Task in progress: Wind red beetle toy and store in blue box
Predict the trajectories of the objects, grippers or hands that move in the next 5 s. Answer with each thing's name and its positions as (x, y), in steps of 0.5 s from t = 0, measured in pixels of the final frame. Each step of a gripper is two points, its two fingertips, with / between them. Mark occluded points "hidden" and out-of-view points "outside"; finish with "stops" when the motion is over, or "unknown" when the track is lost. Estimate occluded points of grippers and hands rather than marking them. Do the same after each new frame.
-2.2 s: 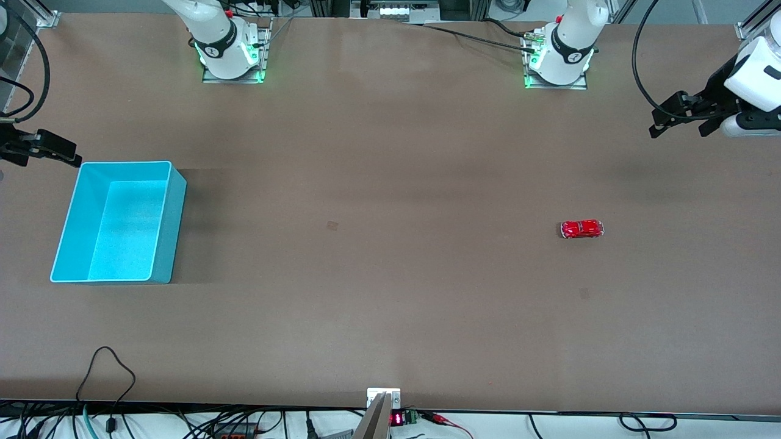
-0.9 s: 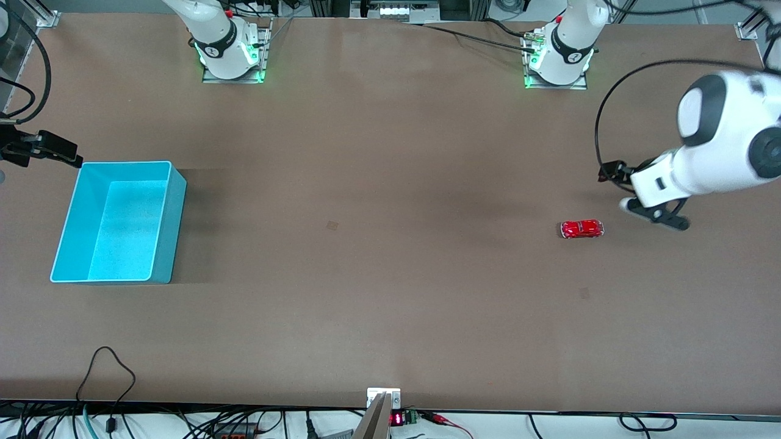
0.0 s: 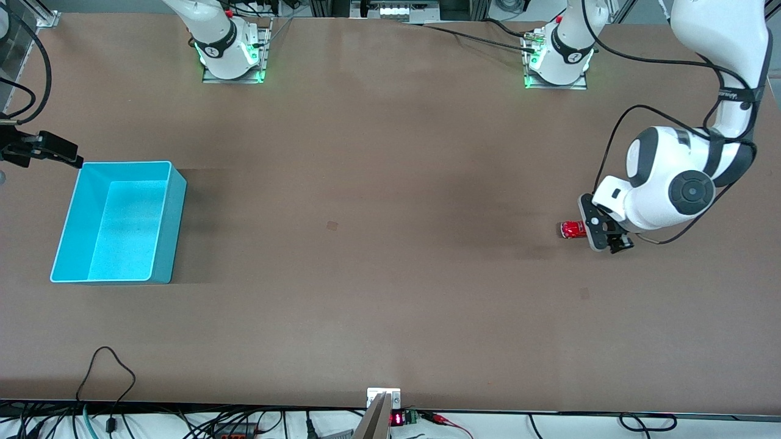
red beetle toy car: (581, 228) (581, 228) (581, 228) (581, 228) (581, 228) (581, 228) (581, 228) (587, 228) (581, 227) (568, 226) (556, 225)
robot's left gripper: (593, 207)/(604, 240) (589, 212)/(596, 243) (585, 212)/(590, 241) (588, 213)/(592, 239) (586, 214)/(591, 240) (584, 220)/(588, 236) (585, 221)/(587, 235) (587, 221)/(590, 235) (618, 219)/(621, 232) (630, 215)/(632, 231) (608, 208)/(602, 242)

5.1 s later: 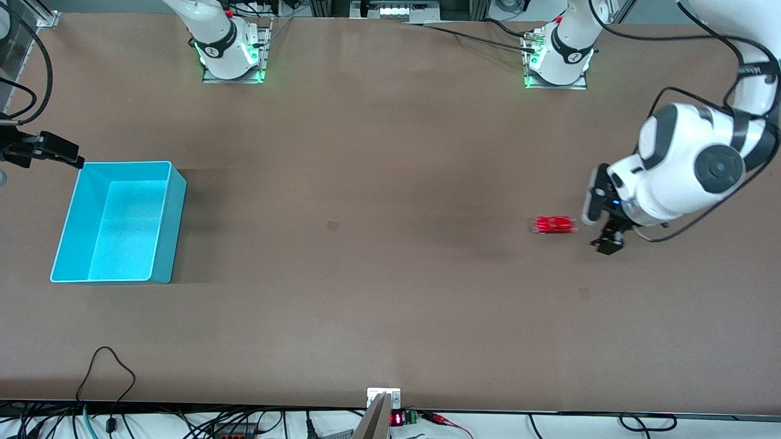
red beetle toy car: (554, 224) (419, 225) (297, 226) (212, 226) (201, 226) (201, 226) (201, 226) (201, 226) (201, 226) (201, 227) (200, 232)
robot's left gripper: (602, 209)/(595, 243) (559, 207)/(565, 244) (571, 226)/(607, 247) (613, 235)/(656, 241) (642, 211)/(688, 213) (649, 185)/(696, 186) (656, 165)/(702, 166) (660, 162)/(707, 162) (652, 161)/(699, 162) stops
robot's right gripper: (32, 164)/(80, 164) (33, 164)/(81, 165) (33, 164)/(81, 165) (39, 169)/(87, 169) (65, 180)/(105, 178) (138, 195)/(174, 190) (183, 205)/(215, 188) (187, 222)/(205, 193) (195, 231)/(206, 201) (202, 232)/(212, 203) (200, 231)/(209, 208)

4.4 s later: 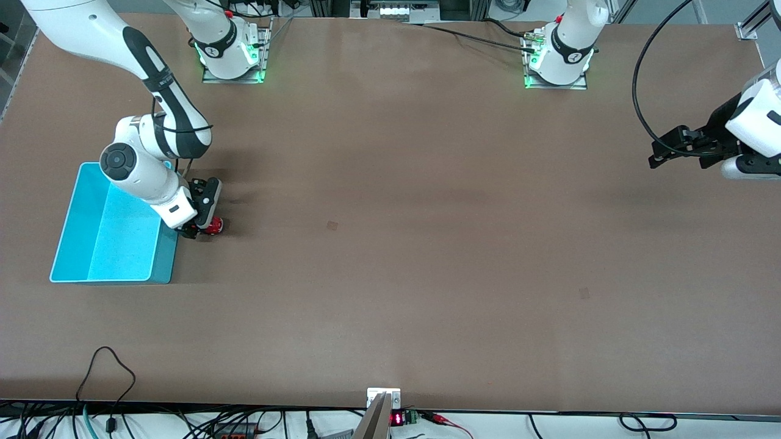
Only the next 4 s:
red beetle toy car: (201, 226) (200, 231) (199, 236) (192, 239) (132, 220) (131, 213) (141, 210) stops
robot's right gripper: (203, 232)/(213, 203) (199, 232)/(209, 204) (201, 230)/(206, 217) (187, 246)/(199, 232) (113, 223)/(130, 220) (121, 215)/(136, 216) (126, 216)/(146, 217) (55, 208)/(94, 209) (18, 178)/(65, 179)

